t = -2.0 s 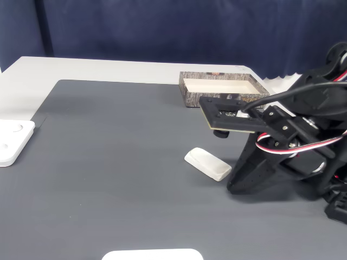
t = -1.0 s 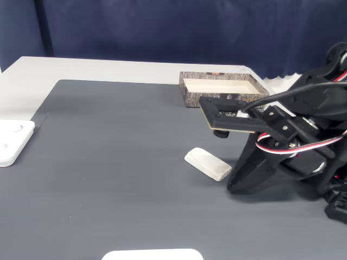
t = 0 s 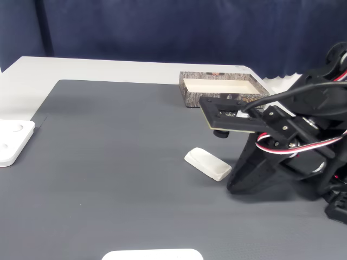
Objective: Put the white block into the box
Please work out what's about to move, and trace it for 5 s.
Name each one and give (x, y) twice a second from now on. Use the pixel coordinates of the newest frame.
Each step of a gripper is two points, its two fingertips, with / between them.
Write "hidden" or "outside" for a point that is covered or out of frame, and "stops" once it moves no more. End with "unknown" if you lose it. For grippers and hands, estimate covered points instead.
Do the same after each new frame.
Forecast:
gripper: (249, 200)/(248, 200) (258, 196)/(257, 196) (246, 163)/(246, 162) (237, 158)/(237, 158) (220, 153)/(219, 153) (232, 153)/(232, 153) (233, 152)/(233, 152) (239, 149)/(230, 151) (240, 149)/(209, 156) (238, 157)/(211, 162) (234, 156)/(211, 158)

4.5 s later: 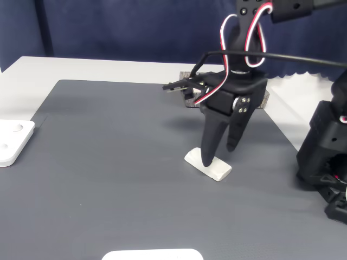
white block: (208, 164) (208, 164) (208, 164) (208, 164) (208, 164) (208, 164) (208, 164) (208, 164) (209, 163) (209, 163) (212, 144)
gripper: (238, 157)/(211, 162) (234, 156)/(211, 158) (232, 158)/(208, 158) (231, 159)/(202, 158) (229, 162)/(200, 162) (225, 162)/(196, 161) (225, 164)/(196, 163) (224, 166)/(196, 166) (223, 168)/(207, 168) (223, 169)/(211, 170) (228, 160)/(215, 160)

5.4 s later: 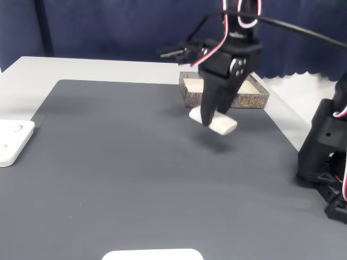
white block: (213, 120) (236, 83) (230, 66) (227, 68) (223, 69) (217, 82) (215, 89) (214, 90) (213, 92) (213, 92) hidden
gripper: (227, 125)/(214, 123) (243, 91)/(234, 87) (229, 73)/(226, 69) (219, 74)/(222, 71) (216, 74)/(223, 73) (210, 86)/(217, 85) (209, 93)/(215, 91) (208, 93)/(219, 91) (205, 79)/(223, 76) (211, 53)/(227, 48) (221, 71)/(220, 58)

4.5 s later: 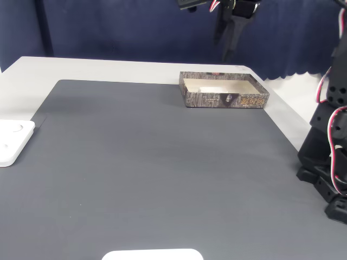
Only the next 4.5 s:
gripper: (211, 53)/(227, 48) (221, 71)/(220, 58) (240, 132)/(217, 119) (261, 166)/(260, 166) (244, 183)/(243, 183) (232, 192)/(232, 192) (238, 190)/(237, 190) (243, 192)/(243, 192) stops

